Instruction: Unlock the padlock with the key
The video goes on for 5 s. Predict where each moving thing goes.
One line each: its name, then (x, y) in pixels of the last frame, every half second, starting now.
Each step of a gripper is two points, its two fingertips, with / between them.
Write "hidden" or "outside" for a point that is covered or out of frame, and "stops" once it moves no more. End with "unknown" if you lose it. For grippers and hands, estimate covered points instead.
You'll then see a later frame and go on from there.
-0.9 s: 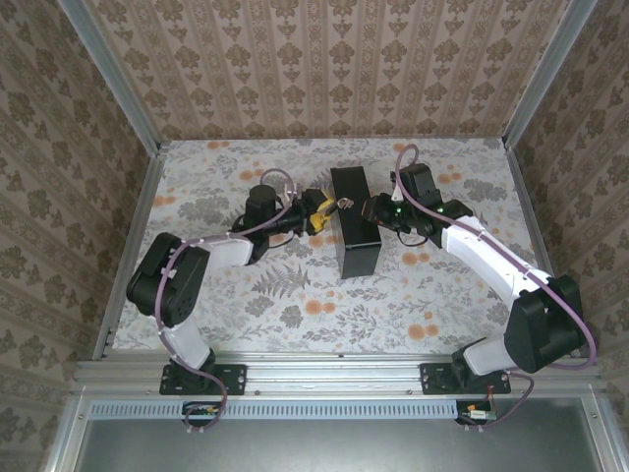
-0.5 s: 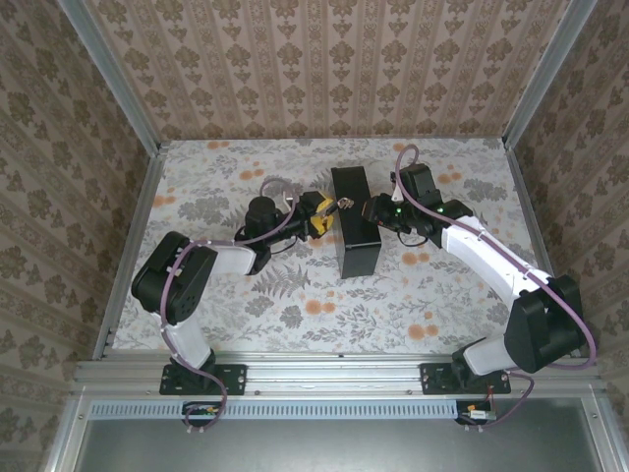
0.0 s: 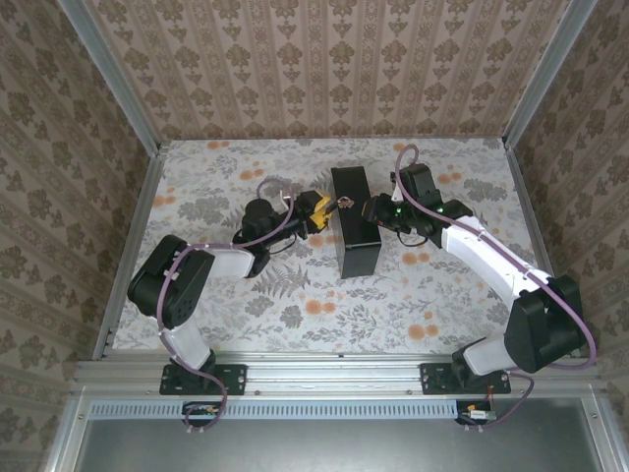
small metal padlock: (332, 207) (332, 207) (333, 209) (335, 208) (335, 207) (335, 206) (341, 201) (363, 202) (413, 255) (411, 269) (409, 279)
small key on ring: hidden hidden (328, 219) (331, 219) (328, 217) (327, 215) (336, 209) (362, 209) (405, 262) (402, 277) (400, 289)
robot's left gripper: (331, 210)/(329, 198) (332, 209)/(330, 200) (334, 212)/(333, 203) (332, 206)/(332, 204) (330, 204)/(331, 202) (331, 199)/(333, 198) (335, 195)/(336, 194) (363, 181)/(365, 181) (422, 252)/(424, 253) (408, 271)/(419, 277) (355, 189)/(368, 189)
robot's right gripper: (366, 211)/(376, 215) (365, 212)/(374, 216) (364, 213)/(373, 216) (363, 213)/(373, 217) (363, 214)/(372, 217) (361, 213)/(370, 216) (352, 217)/(359, 220) (376, 205)/(386, 211) (462, 195)/(471, 205) (467, 198)/(476, 209) (405, 221)/(412, 226)

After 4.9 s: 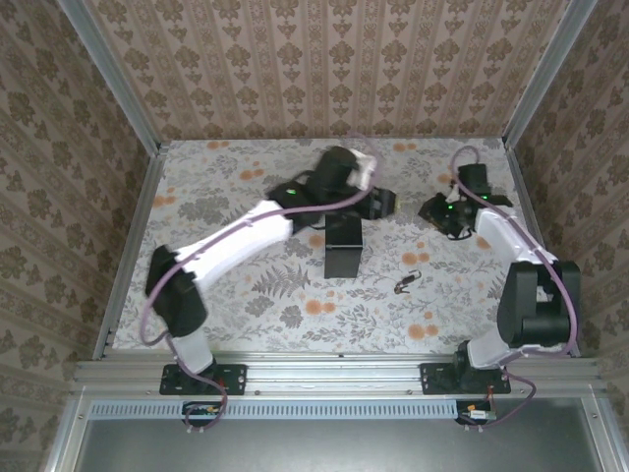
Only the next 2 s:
black tin box with painted lid: (343, 222) (341, 220) (325, 220) (311, 223) (313, 229)
robot's left gripper: (383, 203)/(397, 205) (313, 220)/(321, 217) (308, 211)/(315, 209) (299, 218)/(307, 216) (264, 206)/(290, 203)
robot's right gripper: (421, 215)/(428, 221) (359, 235)/(359, 235) (331, 246)/(332, 246) (355, 235)/(358, 236) (357, 239)/(374, 242)

